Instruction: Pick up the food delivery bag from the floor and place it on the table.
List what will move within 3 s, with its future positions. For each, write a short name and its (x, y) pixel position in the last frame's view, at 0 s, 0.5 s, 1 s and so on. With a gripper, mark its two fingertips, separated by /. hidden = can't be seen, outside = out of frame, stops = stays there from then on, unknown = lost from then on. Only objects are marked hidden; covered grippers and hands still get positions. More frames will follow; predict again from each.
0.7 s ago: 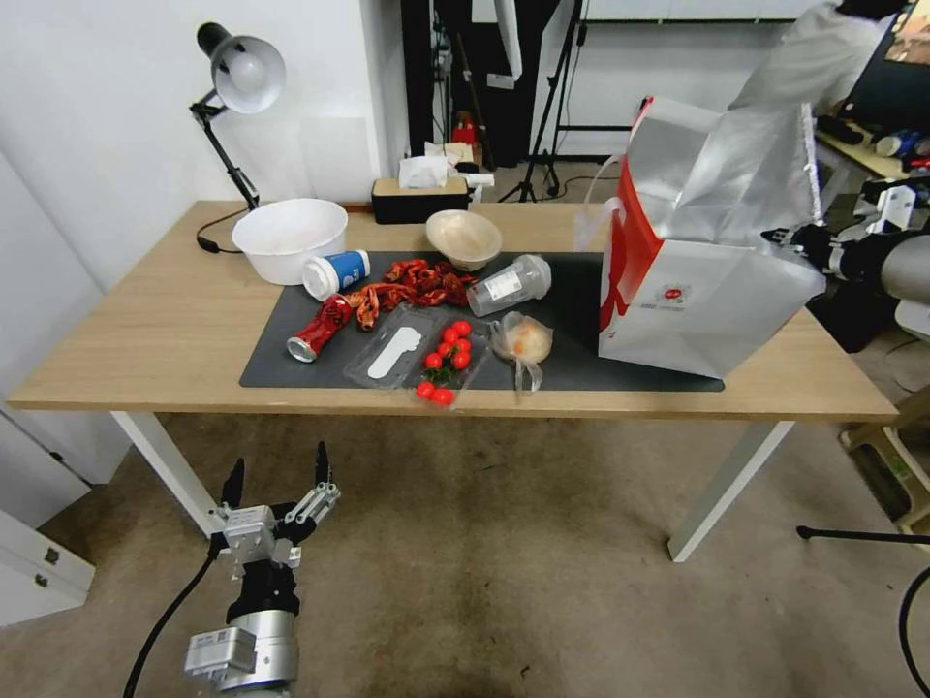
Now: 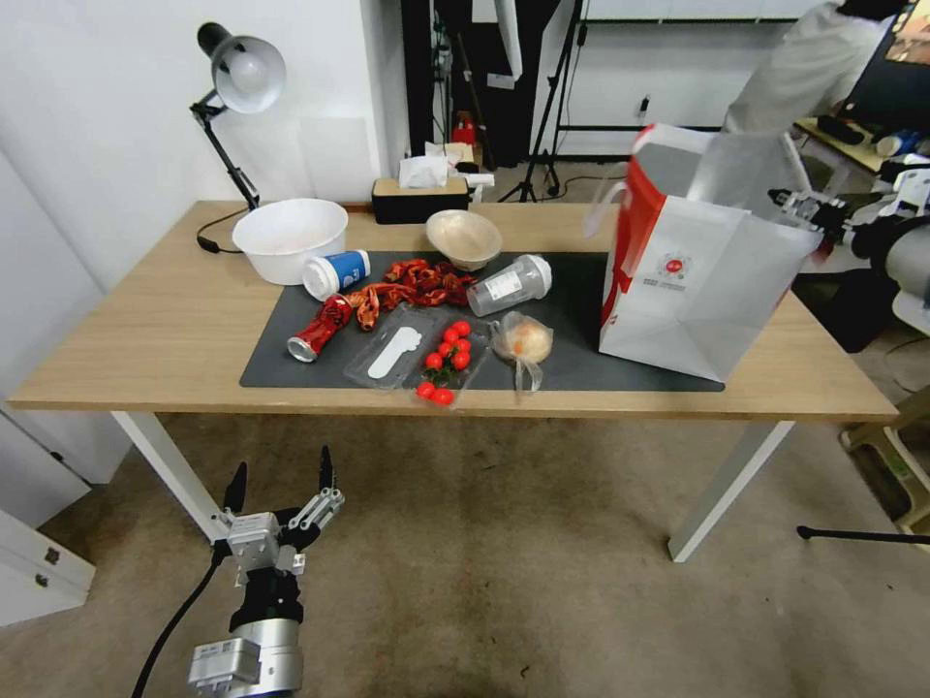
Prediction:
robot's left gripper: (249, 464)/(327, 448) (239, 460)/(319, 442) (217, 449)/(302, 429) (247, 438)/(331, 428) (271, 441)/(351, 436) (278, 445)/(355, 441) (277, 446)/(355, 441)
robot's right gripper: (802, 212)/(769, 197) (849, 173)/(773, 166) (773, 192)/(689, 211) (738, 341)/(655, 357) (735, 428)/(660, 430) (729, 436)/(656, 438) (729, 436)/(656, 438)

